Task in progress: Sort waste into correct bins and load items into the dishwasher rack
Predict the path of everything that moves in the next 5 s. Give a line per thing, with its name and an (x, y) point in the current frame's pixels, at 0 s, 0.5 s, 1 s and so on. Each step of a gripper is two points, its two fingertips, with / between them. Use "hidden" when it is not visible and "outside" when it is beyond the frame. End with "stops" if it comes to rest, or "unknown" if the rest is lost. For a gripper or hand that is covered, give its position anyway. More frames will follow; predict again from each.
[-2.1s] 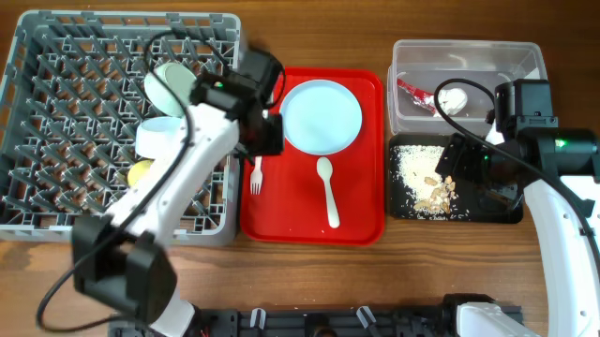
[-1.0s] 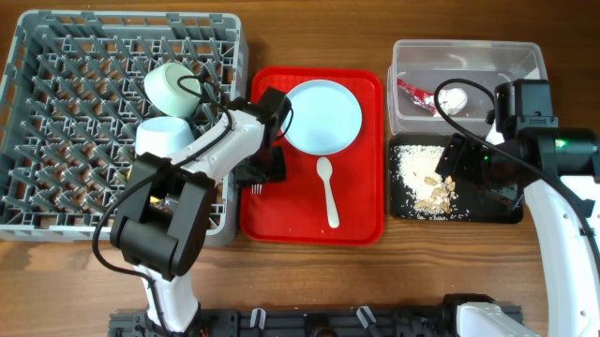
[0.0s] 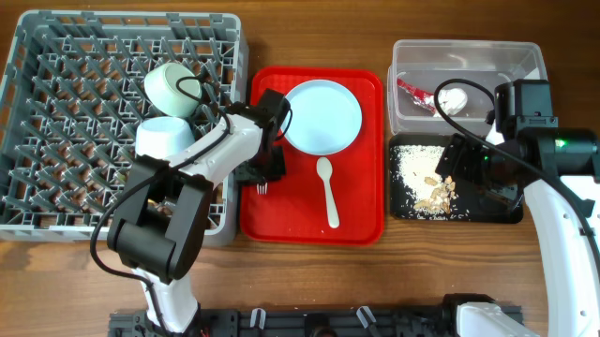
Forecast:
white plastic fork: (262, 161) (262, 160) (260, 154) hidden hidden (226, 145) stops
robot's left gripper: (257, 182)/(270, 181) (263, 181)/(265, 181) (262, 185)/(262, 185) (241, 152)/(241, 152) (214, 148)/(214, 148) (210, 151)/(225, 150) (302, 152)/(325, 149) (311, 167)/(335, 165) (315, 169)/(334, 168) (319, 170)/(325, 169) (319, 169)/(325, 169)

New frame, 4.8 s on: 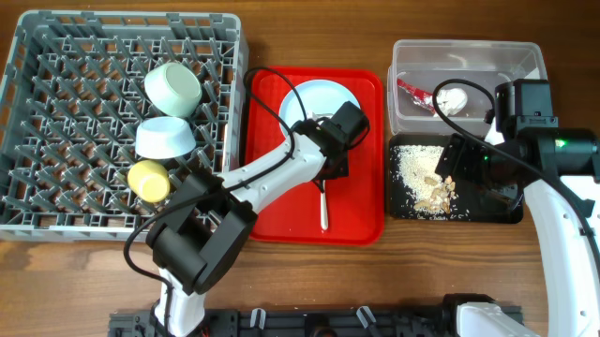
white plastic spoon: (322, 193) (328, 194) (329, 197) (272, 166) (216, 144) (214, 157) hidden (214, 157) (214, 157) (214, 157) hidden
light blue plate: (321, 117) (321, 117) (321, 117) (321, 117) (321, 117) (321, 117) (321, 117) (319, 118) (314, 122) (308, 126) (287, 83)
robot's left gripper: (321, 168)/(325, 168) (327, 171)/(330, 171) (326, 177)/(326, 177) (257, 113)/(257, 113) (219, 121)/(220, 121) (211, 123)/(226, 123) (314, 110)/(340, 123) (331, 144)/(352, 161) (332, 157)/(336, 160) (334, 157)/(334, 157) (333, 111)/(334, 111)

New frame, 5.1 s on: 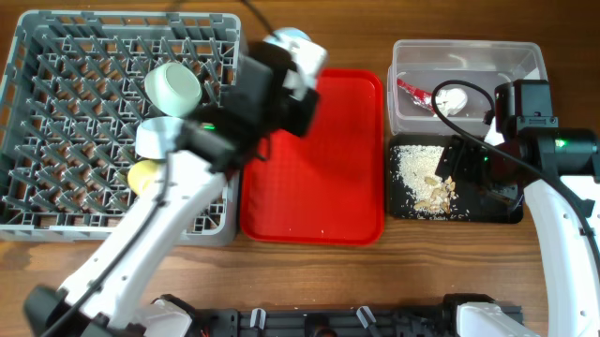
light blue plate: (279, 64) (239, 93) (224, 106) stops
robot's left gripper: (304, 88)/(304, 88) (236, 81)/(236, 81) (213, 91)/(243, 78) (160, 157)/(205, 137) (153, 191)/(204, 180) (147, 199)/(199, 190) stops
robot's right gripper: (442, 166)/(489, 184) (442, 166)/(489, 184) (442, 165)/(490, 184) (425, 145)/(474, 153) (448, 171)/(503, 178) (451, 173)/(507, 180) (452, 159)/(511, 158) (440, 165)/(495, 158) (417, 174)/(466, 168) stops

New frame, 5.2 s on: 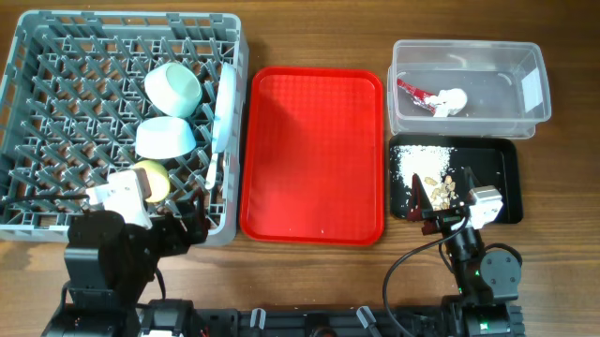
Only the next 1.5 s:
robot's left gripper: (147, 202)/(199, 192) (164, 180)/(211, 179) (169, 178)/(214, 179) (169, 178)/(214, 179)

